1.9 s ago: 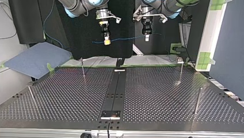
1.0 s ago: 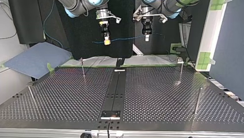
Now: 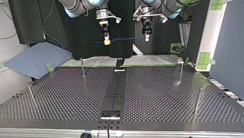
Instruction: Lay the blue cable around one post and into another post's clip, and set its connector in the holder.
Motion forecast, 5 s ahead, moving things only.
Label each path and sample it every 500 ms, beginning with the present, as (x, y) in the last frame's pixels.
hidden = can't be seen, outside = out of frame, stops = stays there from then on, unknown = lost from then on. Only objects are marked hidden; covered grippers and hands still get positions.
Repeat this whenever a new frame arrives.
blue cable: (137, 37) (137, 37) (137, 37) (137, 37) (138, 36) (139, 33) (140, 31) (140, 35) (141, 41) (143, 47) (146, 52)
robot's left gripper: (147, 40) (147, 40) (147, 40) (147, 41) (147, 41) (147, 35) (147, 34) (144, 41) (147, 45) (155, 52) (167, 58)
robot's right gripper: (107, 42) (107, 42) (107, 42) (107, 42) (107, 42) (111, 36) (111, 33) (113, 36) (113, 42) (109, 48) (110, 56)

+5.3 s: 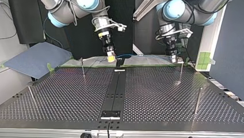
blue cable: (148, 56) (155, 61) (162, 65) (171, 71) (180, 77) (186, 82) (190, 88) (188, 90) (184, 92) (180, 93) (177, 94)
robot's left gripper: (174, 61) (183, 68) (190, 70) (205, 75) (216, 84) (226, 95) (234, 102) (224, 103) (219, 103) (211, 101) (210, 100)
robot's right gripper: (112, 58) (116, 64) (123, 67) (125, 73) (132, 78) (140, 80) (144, 84) (145, 87) (143, 88) (138, 91) (132, 87)

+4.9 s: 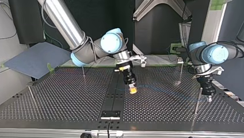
blue cable: (178, 94) (174, 95) (172, 96) (170, 95) (168, 93) (164, 91) (159, 87) (154, 83) (149, 78) (145, 73) (143, 69)
robot's left gripper: (210, 100) (204, 100) (202, 100) (200, 99) (200, 97) (195, 95) stops
robot's right gripper: (133, 88) (128, 88) (124, 86) (123, 83) (118, 78) (113, 73) (106, 68) (96, 60) (87, 48) (82, 38) (76, 32)

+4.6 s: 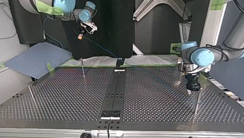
blue cable: (144, 72) (142, 68) (141, 66) (142, 66) (144, 67) (145, 70) (144, 72) (141, 72) stops
robot's left gripper: (194, 95) (195, 95) (194, 95) (193, 95) (193, 95) (193, 95) (193, 95) (193, 95) (194, 94) (195, 93) (199, 92)
robot's right gripper: (81, 36) (76, 32) (73, 30) (72, 35) (78, 41) (75, 46) (68, 52) (61, 53) (63, 50) stops

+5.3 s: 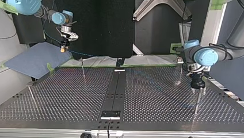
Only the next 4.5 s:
robot's left gripper: (200, 93) (196, 92) (195, 89) (196, 88) (195, 80) (201, 79) (224, 85) (239, 92) (217, 97) (205, 88)

